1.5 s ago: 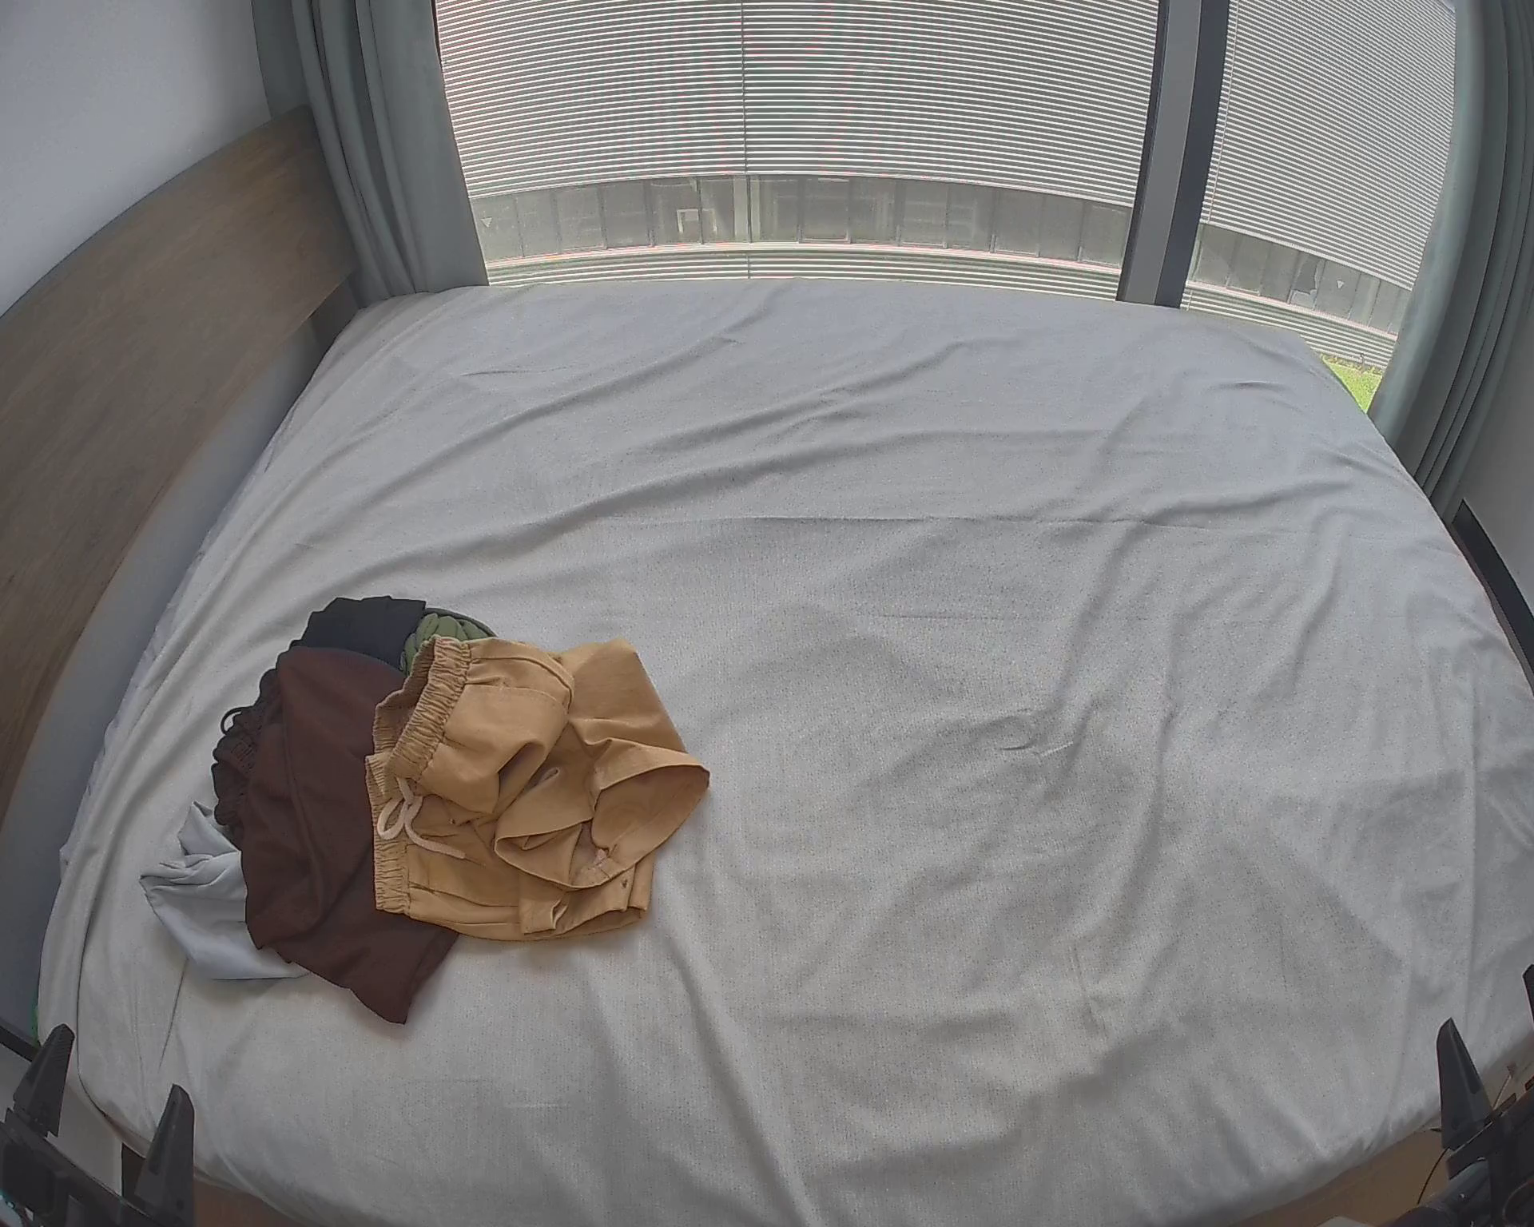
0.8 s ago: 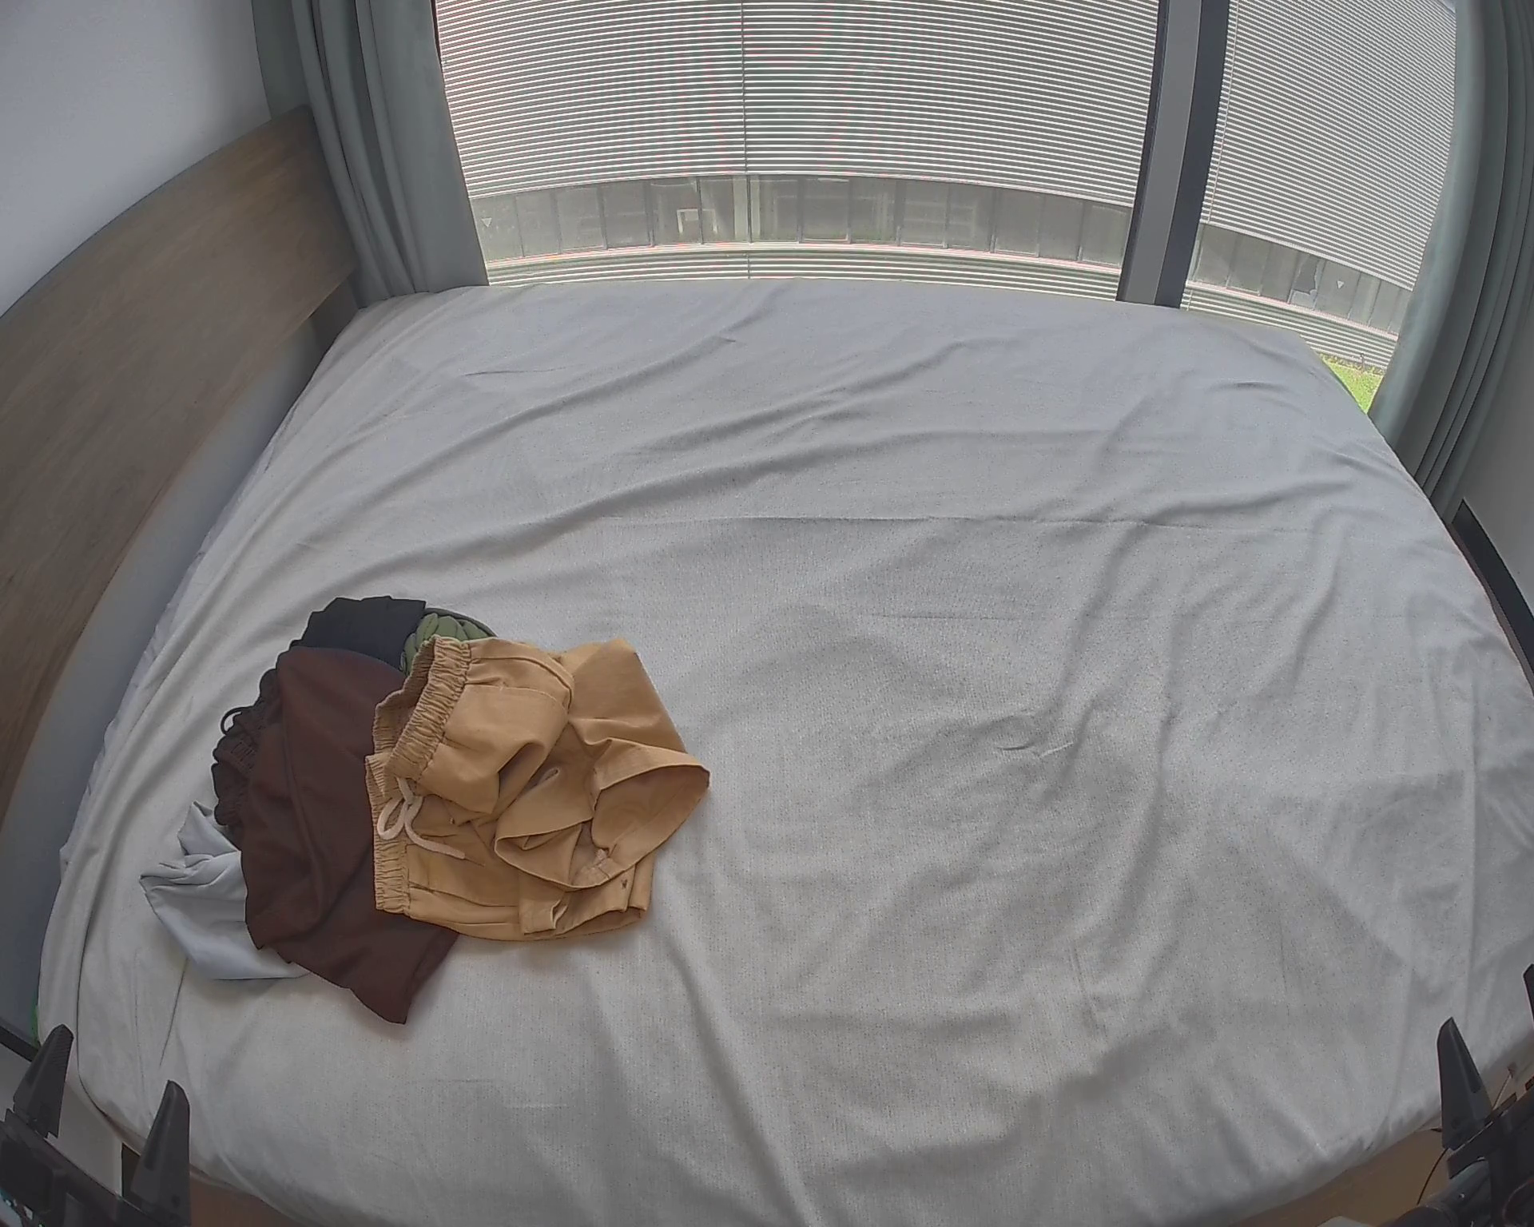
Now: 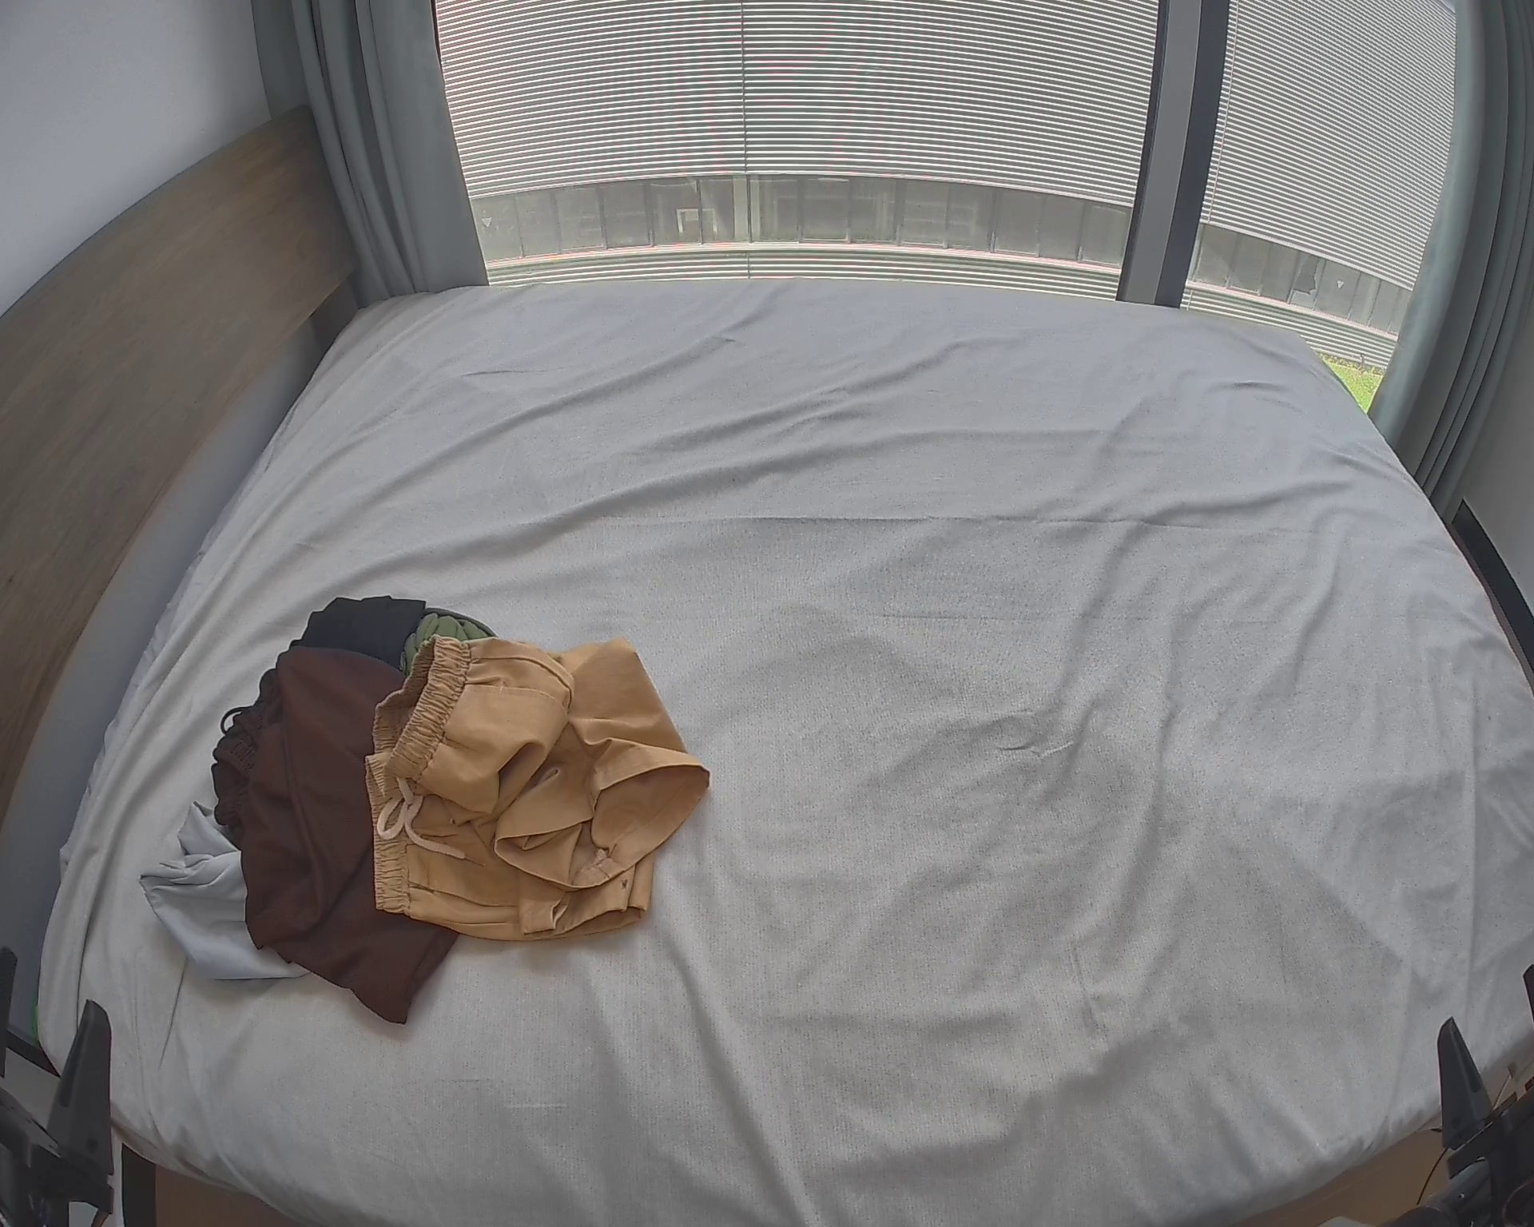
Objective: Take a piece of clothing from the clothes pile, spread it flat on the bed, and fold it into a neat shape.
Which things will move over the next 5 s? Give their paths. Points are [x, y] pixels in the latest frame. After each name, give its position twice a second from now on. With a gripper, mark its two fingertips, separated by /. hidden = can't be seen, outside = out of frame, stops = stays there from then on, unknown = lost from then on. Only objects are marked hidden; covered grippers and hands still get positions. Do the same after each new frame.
robot's left gripper: [10, 951]/[94, 1006] [42, 838]/[99, 869] [146, 650]/[218, 636] [263, 707]/[344, 679] [300, 717]/[383, 684] [318, 701]/[399, 664] [357, 696]/[438, 658] [386, 693]/[466, 656] [417, 669]/[494, 634] [454, 674]/[531, 642] [488, 668]/[526, 653]

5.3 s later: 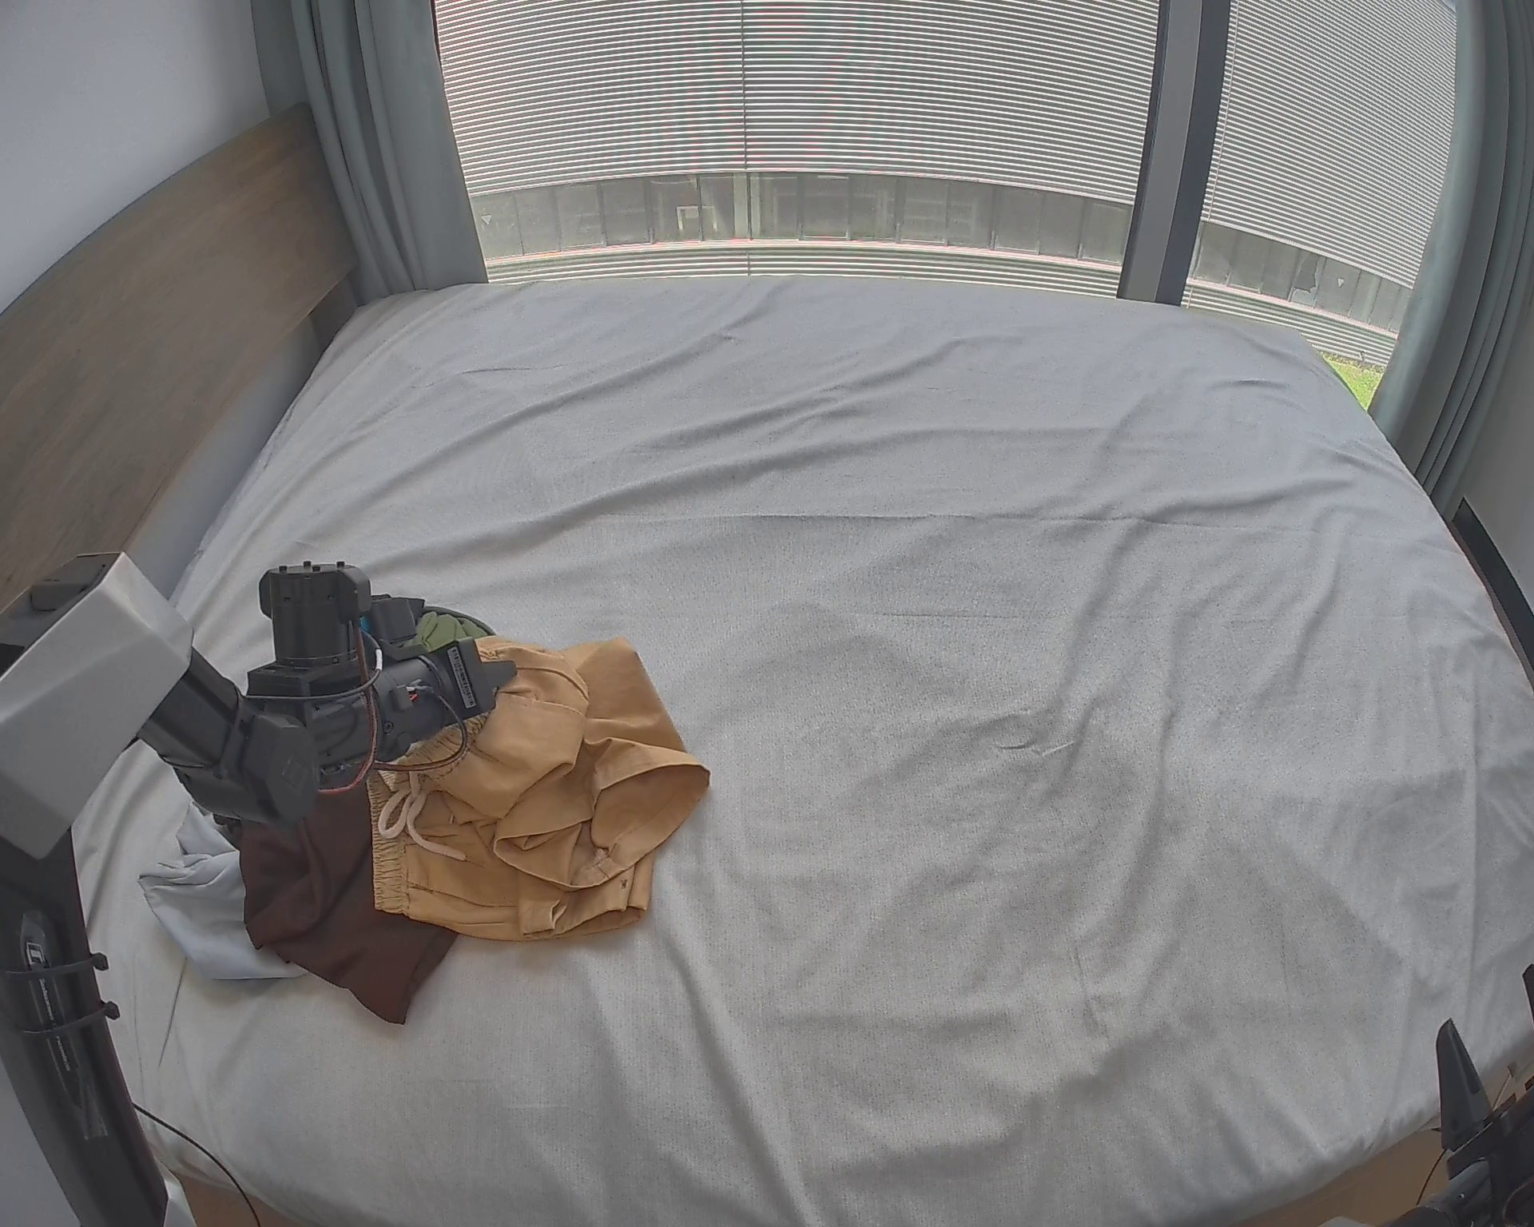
tan drawstring shorts: [527, 788] [534, 781] [550, 769] [573, 759] [628, 742] [700, 728] [797, 726] [870, 738] [954, 740] [1017, 720] [1018, 708]
robot's left gripper: [509, 668]/[513, 667] [527, 639]/[531, 636] [536, 614]/[538, 609] [558, 581]/[559, 575] [607, 513]/[606, 505] [703, 480]/[701, 470] [836, 419]/[834, 408] [971, 405]/[970, 393] [1047, 356]/[1047, 343] [1158, 285]/[1158, 272] [1166, 328]/[1166, 317]

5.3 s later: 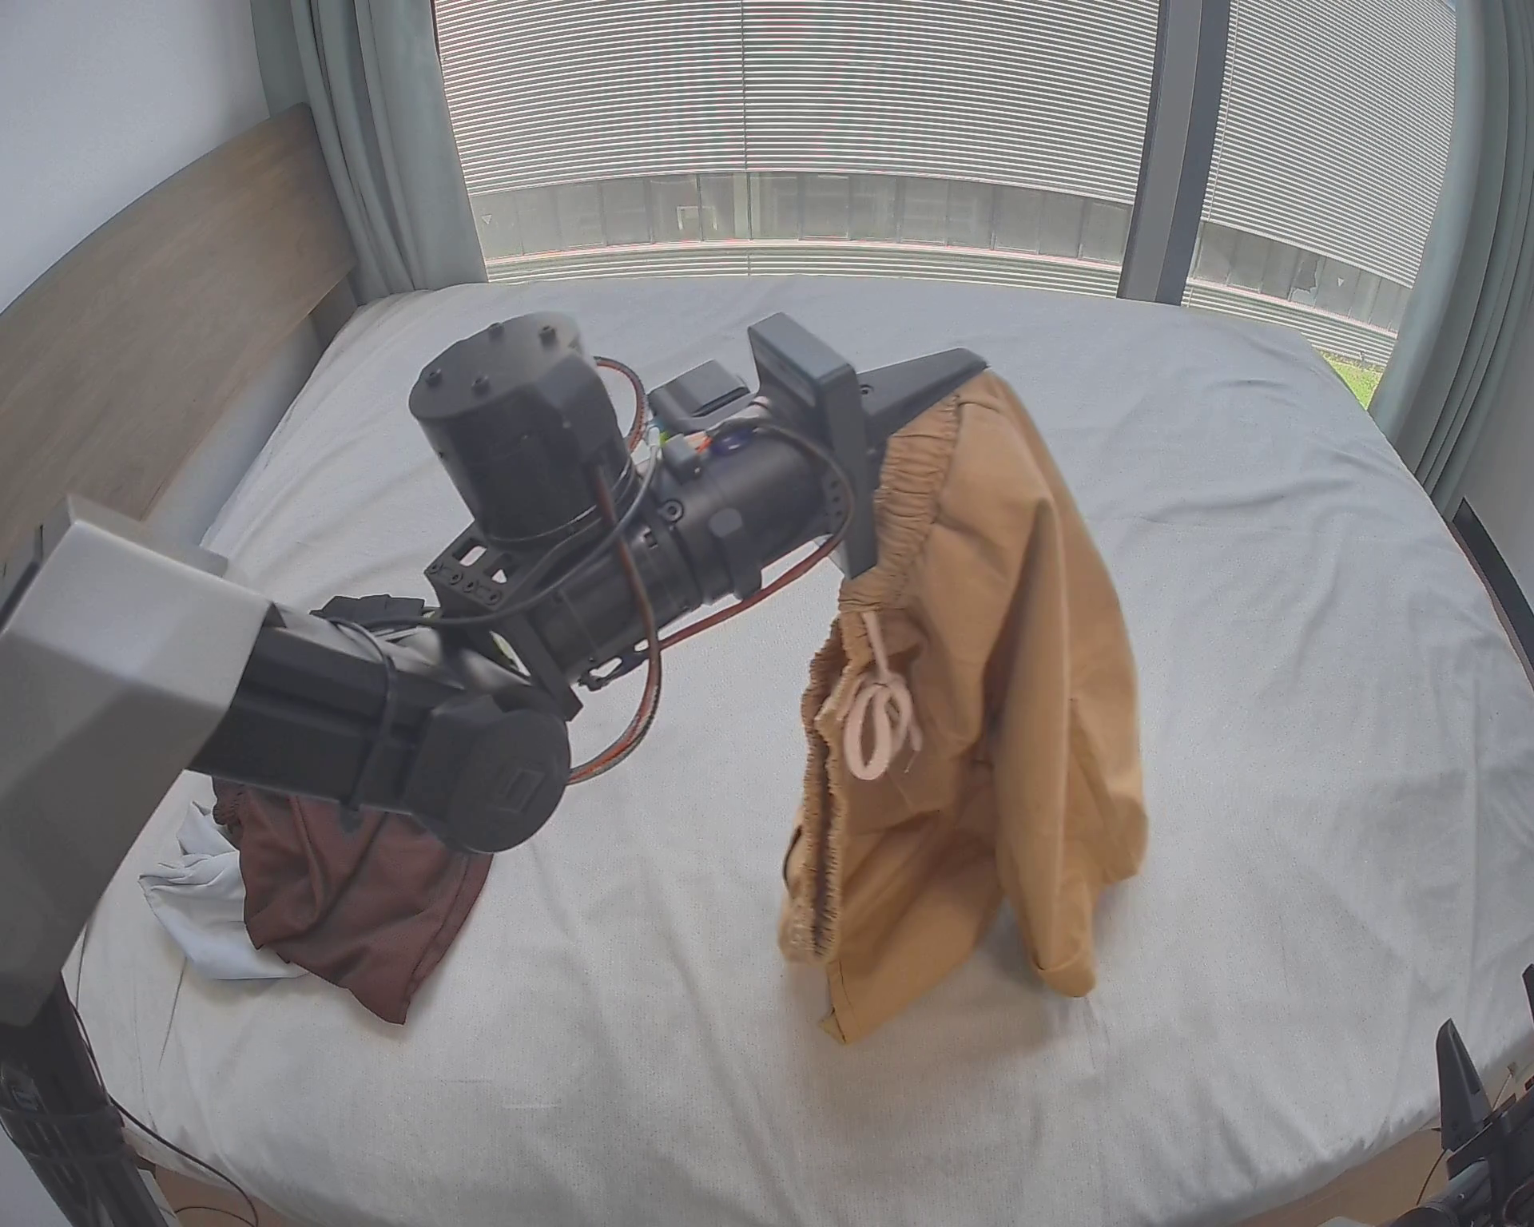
tan drawstring shorts: [964, 709] [865, 731] [815, 740] [787, 754] [773, 768] [772, 769] [771, 768] [768, 765] [765, 772] stops
robot's left gripper: [978, 367]/[978, 358] [812, 421]/[813, 413] [692, 456]/[693, 450] [629, 484]/[630, 478] [605, 521]/[606, 516] [603, 524]/[605, 519] [600, 521]/[601, 516] [594, 513]/[596, 508] [586, 535]/[588, 531] [585, 549]/[586, 545] [585, 554]/[588, 550]
robot's right gripper: [1453, 1016]/[1531, 965] [1453, 1016]/[1531, 965] [1453, 1016]/[1531, 965] [1452, 1016]/[1531, 965] [1453, 1016]/[1531, 966] [1466, 1004]/outside outside [1397, 604]/[1433, 620] [1207, 652]/[1271, 663] [1125, 767]/[1191, 777] [1071, 788]/[1138, 795]

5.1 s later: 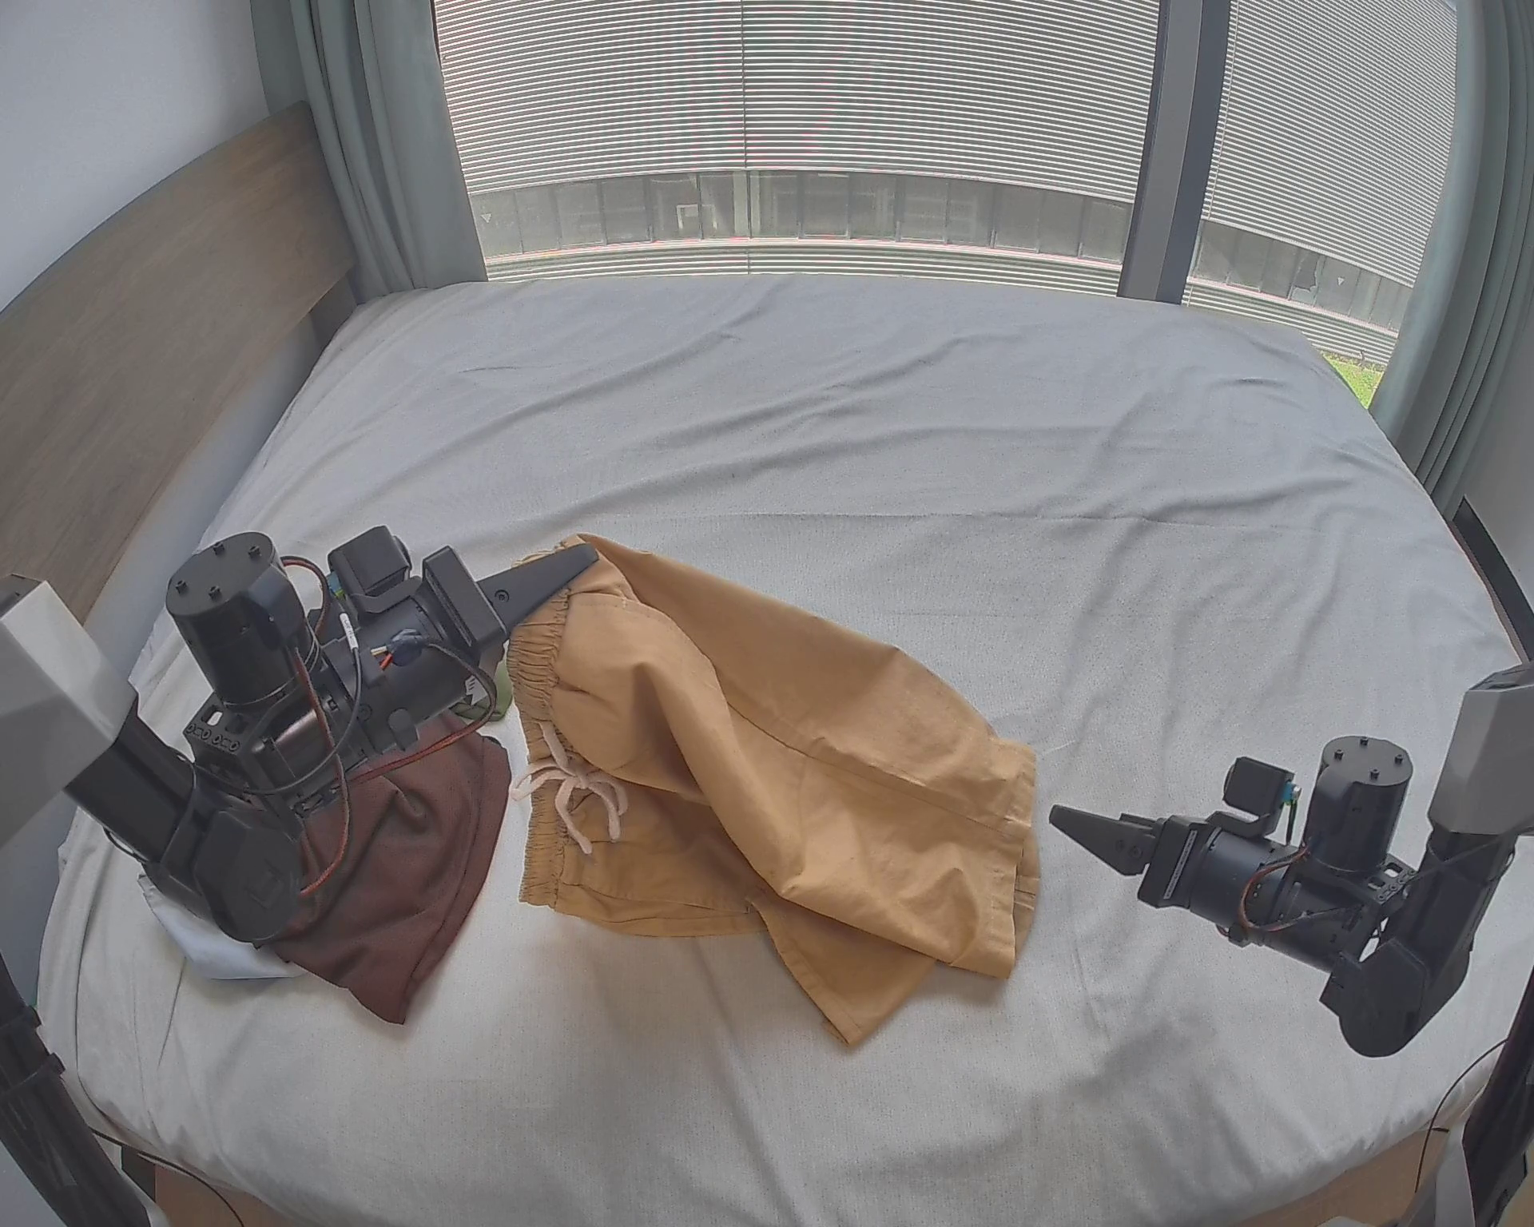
tan drawstring shorts: [765, 781] [765, 781] [767, 784] [767, 784] [767, 784] [767, 784] [767, 784] [768, 784] [775, 782] [789, 776] [804, 765]
robot's left gripper: [586, 556]/[588, 552] [587, 560]/[589, 556] [592, 565]/[594, 562] [593, 568]/[595, 564] [592, 567]/[594, 563] [591, 564]/[593, 561] [591, 563]/[593, 560] [591, 564]/[593, 560] [597, 576]/[599, 573] [561, 602]/[562, 599] [521, 601]/[523, 598]
robot's right gripper: [1059, 806]/[1125, 813] [1005, 867]/[1074, 876] [972, 840]/[1041, 849] [956, 812]/[1023, 824] [936, 804]/[1000, 820] [921, 781]/[981, 802] [915, 787]/[974, 807] [946, 813]/[949, 814] [986, 770]/[989, 771] [1044, 687]/[1046, 688] [1085, 644]/[1087, 646]

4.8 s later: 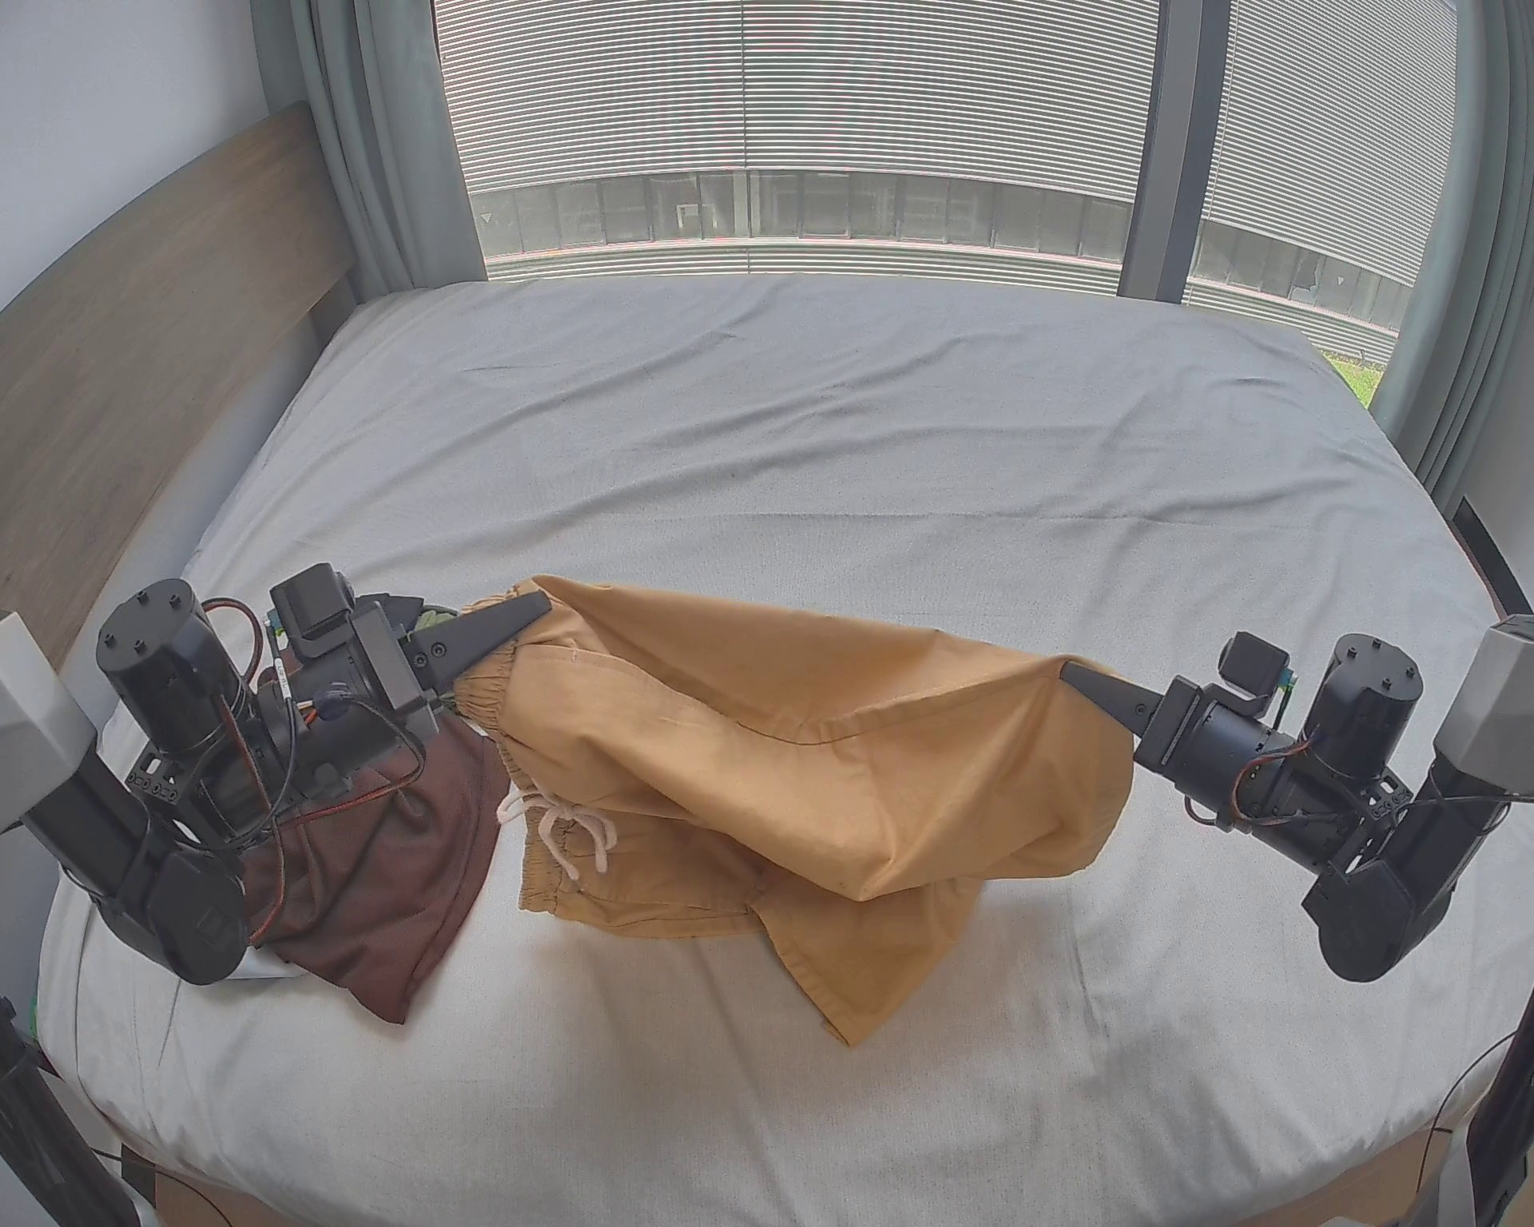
tan drawstring shorts: [801, 769] [810, 760] [818, 750] [819, 746] [817, 743] [809, 726] [795, 727] stops
robot's left gripper: [538, 603]/[539, 600] [514, 606]/[515, 603] [511, 624]/[513, 622] [501, 628]/[502, 626] [495, 617]/[496, 615] [472, 590]/[474, 588] [478, 572]/[480, 570] [515, 563]/[517, 560] [526, 537]/[529, 535] stops
robot's right gripper: [1069, 665]/[1071, 667] [1111, 610]/[1113, 611] [1138, 578]/[1140, 579] [1160, 561]/[1161, 563] [1164, 561]/[1166, 563] [1157, 517]/[1159, 519] [1125, 531]/[1127, 532] [1099, 533]/[1101, 534] [1075, 527]/[1077, 529] [1065, 522]/[1067, 523] [1052, 515]/[1068, 526]

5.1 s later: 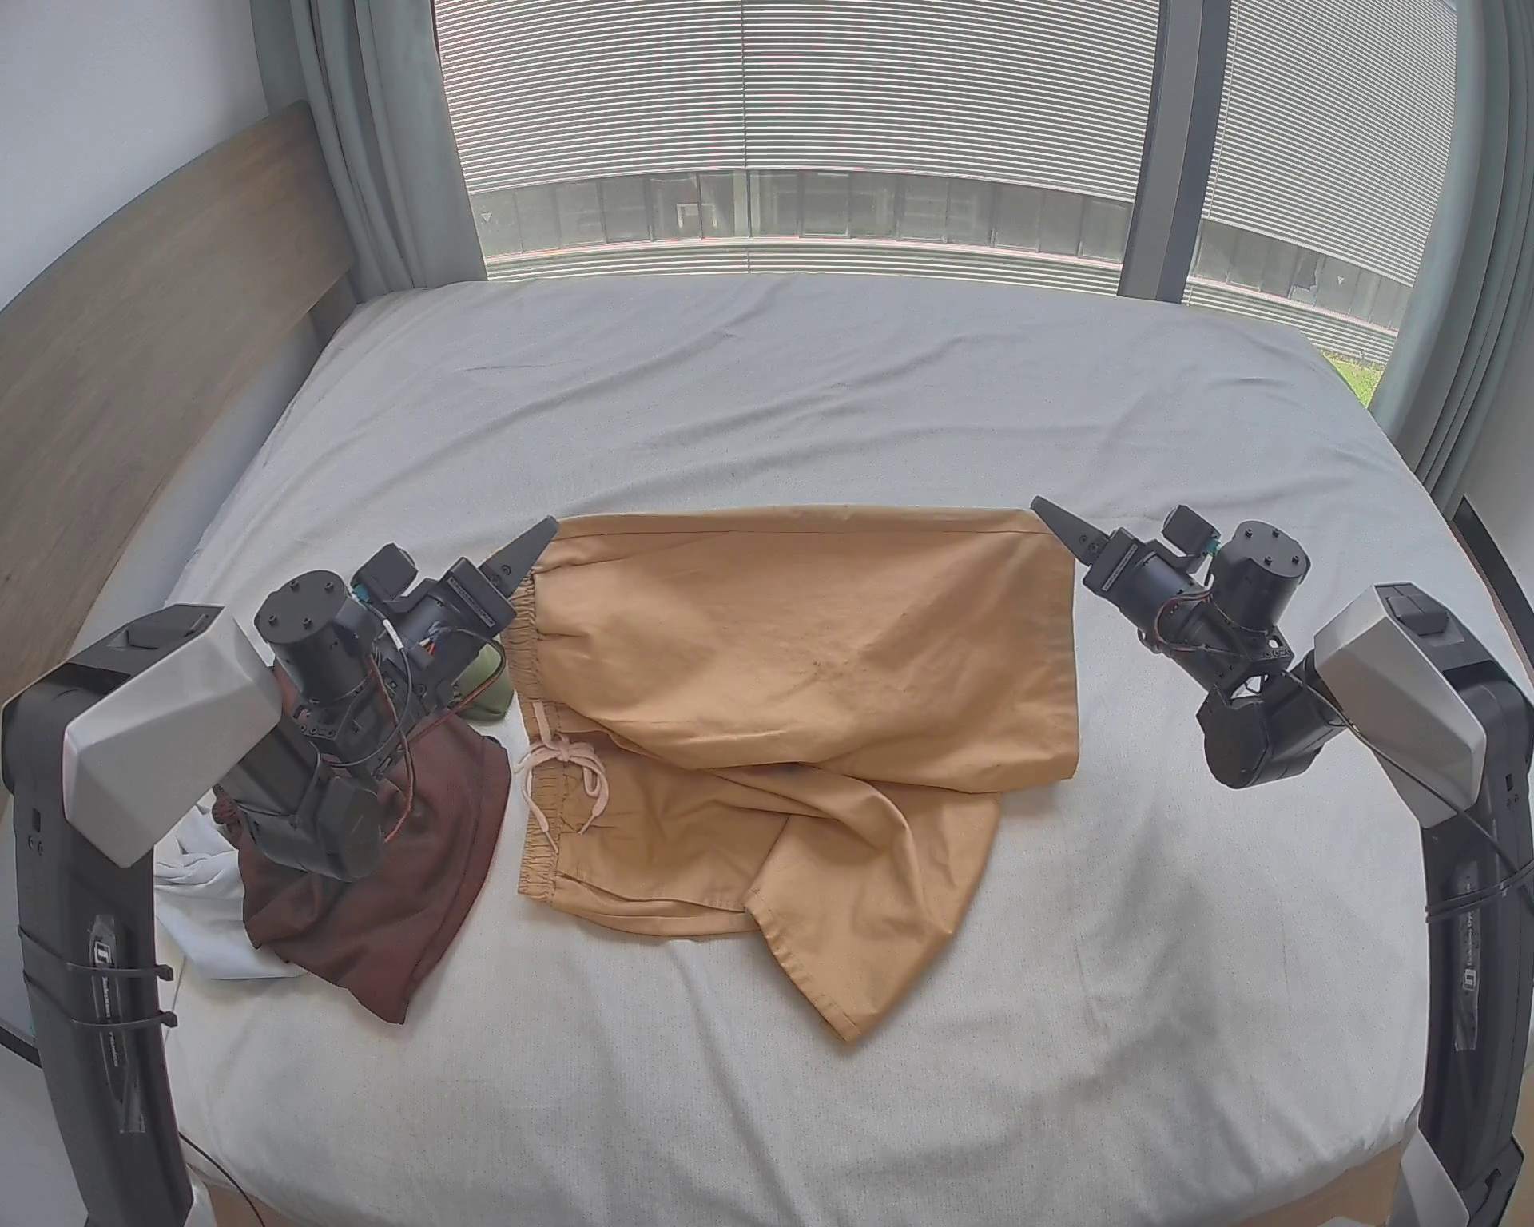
tan drawstring shorts: [789, 726] [772, 757] [772, 764] stops
robot's left gripper: [521, 550]/[549, 525] [509, 579]/[558, 531] [466, 606]/[519, 554] [478, 666]/[527, 632] [500, 705]/[560, 687] [512, 715]/[573, 699] stops
robot's right gripper: [1041, 501]/[1076, 522] [1059, 525]/[1109, 550] [1077, 605]/[1127, 628] [1033, 722]/[1087, 742] [1002, 776]/[1059, 793] [976, 801]/[1036, 816] [955, 810]/[1017, 824] [943, 817]/[1001, 829] [972, 843]/[975, 844] [1003, 843]/[1006, 844] [1012, 830]/[1015, 830]

